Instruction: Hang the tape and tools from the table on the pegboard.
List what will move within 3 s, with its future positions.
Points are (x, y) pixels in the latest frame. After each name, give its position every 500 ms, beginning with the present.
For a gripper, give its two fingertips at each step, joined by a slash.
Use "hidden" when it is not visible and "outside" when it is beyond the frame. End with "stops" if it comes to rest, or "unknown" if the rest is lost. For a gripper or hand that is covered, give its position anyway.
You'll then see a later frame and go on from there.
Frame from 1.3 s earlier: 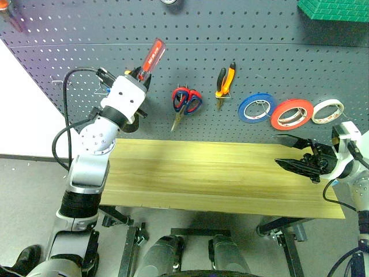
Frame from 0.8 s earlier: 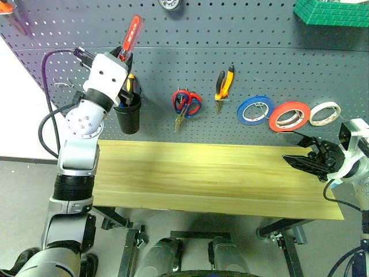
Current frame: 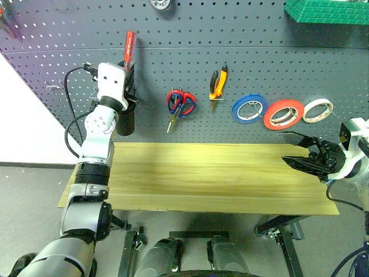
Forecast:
red-handled screwdriver: (129, 58) (127, 73) (127, 86) (126, 96) (128, 98) (129, 100) (130, 101)
left gripper: (123, 61)/(134, 65) (115, 71)/(132, 75) (107, 77)/(132, 83) (100, 74)/(133, 84) (126, 104)/(151, 115) (152, 133)/(169, 146) (165, 149)/(177, 163)
right gripper: (276, 133)/(281, 157) (277, 134)/(282, 157) (277, 134)/(282, 157) (278, 134)/(283, 157) (272, 134)/(275, 156) (267, 134)/(268, 155) (261, 138)/(261, 159)

